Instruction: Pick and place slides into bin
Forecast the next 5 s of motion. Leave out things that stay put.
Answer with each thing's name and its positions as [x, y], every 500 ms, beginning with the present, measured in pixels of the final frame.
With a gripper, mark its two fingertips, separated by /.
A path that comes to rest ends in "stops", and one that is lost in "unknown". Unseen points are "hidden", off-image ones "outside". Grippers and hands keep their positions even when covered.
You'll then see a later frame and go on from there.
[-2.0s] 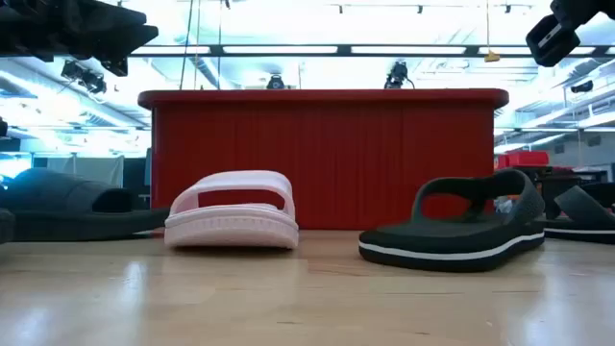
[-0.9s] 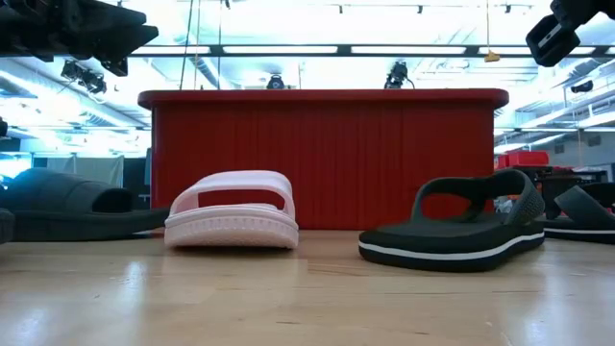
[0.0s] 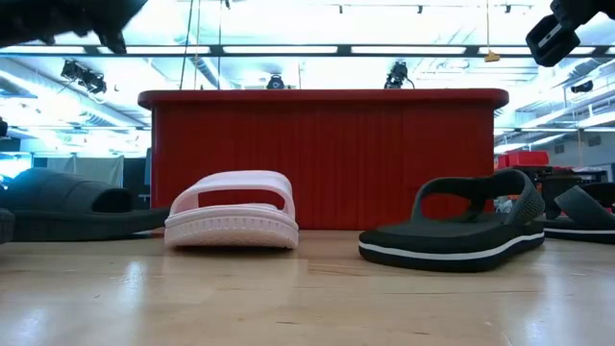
black flip-flop with white stripe: [588, 215] [588, 215] [588, 215] [588, 215] [588, 215] [588, 215] [588, 215] [588, 216] [585, 210] [572, 179] hidden
black flip-flop with white stripe: [454, 225] [454, 225] [454, 225] [454, 225] [454, 225] [454, 225] [454, 225] [454, 225] [440, 227] [386, 237] [386, 237]
robot's right gripper: outside outside outside outside outside outside [574, 199]/[598, 204] [555, 212]/[579, 215] [561, 225]/[566, 226] [599, 35]/[599, 36] outside

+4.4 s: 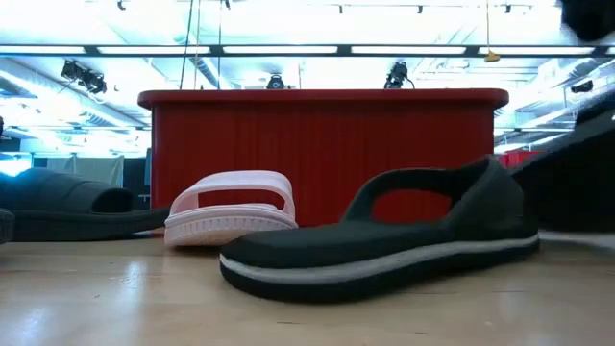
robot's left gripper: outside outside outside outside outside outside outside outside [228, 41]/[231, 38] [266, 121]/[269, 120] [271, 173]/[276, 172]
robot's right gripper: outside outside [294, 57]/[295, 57] [268, 139]/[269, 139] [273, 165]/[273, 166] [268, 167]/[275, 174] [253, 151]/[264, 163] [251, 139]/[262, 152] outside outside outside

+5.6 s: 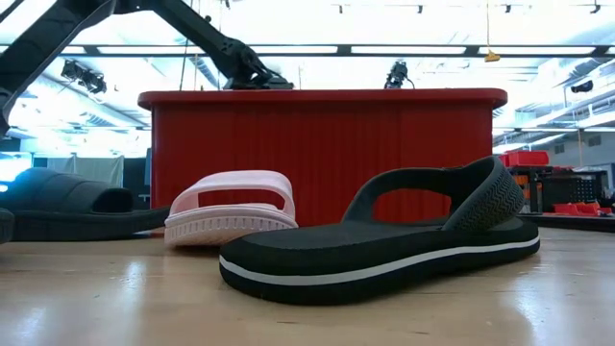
robot's left gripper: [252, 182]/[261, 185] [250, 180]/[257, 183] [252, 161]/[263, 164] [259, 164]/[270, 168] [255, 180]/[265, 185] [249, 185]/[257, 190] [249, 174]/[249, 174] [239, 165]/[239, 165] [238, 173]/[241, 175] [236, 175]/[244, 180] [245, 117]/[253, 120]
robot's right gripper: outside [328, 1]/[336, 11] [328, 1]/[335, 11] [329, 2]/[335, 10] [330, 3]/[337, 13] [333, 7]/[340, 16] [334, 8]/[341, 17] [339, 14]/[346, 23] [339, 14]/[346, 23] [352, 20]/[358, 30] [401, 5]/[407, 21]

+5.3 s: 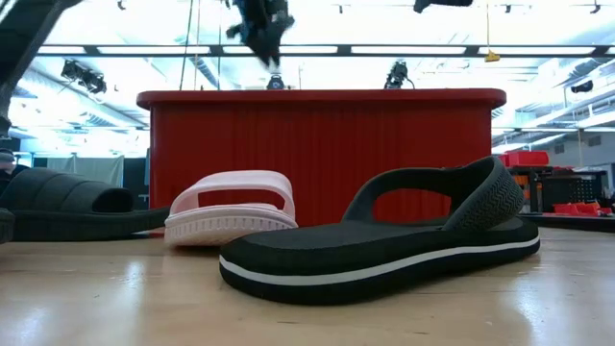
black flip-flop with white stripe: [385, 238] [385, 238] [385, 238] [403, 238] [447, 235] [492, 233] hidden hidden [329, 75] hidden hidden
robot's left gripper: [268, 65]/[278, 64] [283, 26]/[291, 22] [289, 16]/[295, 12] [288, 17]/[295, 13] [289, 17]/[295, 13] [289, 16]/[295, 12] [290, 1]/outside outside outside outside outside
robot's right gripper: outside/[415, 16] [430, 66]/[445, 88] [489, 125]/[504, 146] [455, 129]/[474, 157] [472, 211]/[495, 222] [489, 220]/[498, 223] outside outside [349, 44]/[349, 44] [316, 143]/[316, 143] [305, 187]/[307, 188]

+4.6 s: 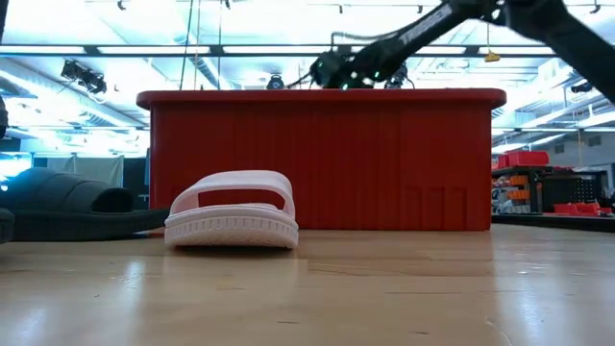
robot's left gripper: outside outside outside outside outside outside outside [266, 77]/[270, 56] [239, 106]/[240, 87] [138, 151]/[138, 148] [231, 159]/[246, 157]
robot's right gripper: [313, 157]/[313, 158] [305, 187]/[308, 189] [296, 181]/[308, 187] [295, 157]/[307, 163] [306, 48]/[313, 64] outside outside outside outside outside outside

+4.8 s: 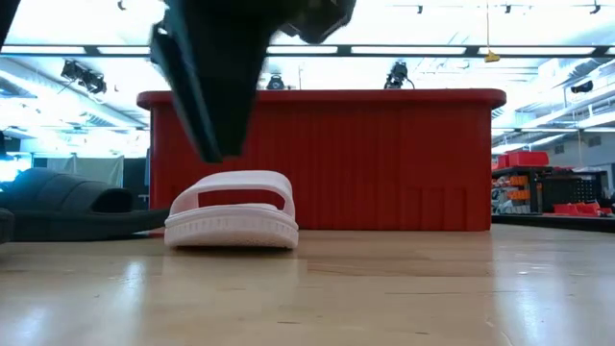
pink slide sandal: [233, 211] [233, 211] [233, 211] [235, 211] [255, 149] [328, 52] [354, 38] hidden hidden hidden hidden
red plastic bin: [321, 159] [321, 159] [321, 159] [321, 159] [321, 159] [321, 159] [321, 159] [321, 159] [319, 159] [307, 159] [305, 159]
robot's left gripper: [216, 157]/[235, 151] [224, 167]/[235, 166] [238, 189]/[251, 200] [225, 211]/[236, 232] [227, 134]/[228, 134] outside outside [372, 88]/[373, 88] [408, 134]/[410, 133] [391, 164]/[401, 154] [400, 152]/[412, 134]

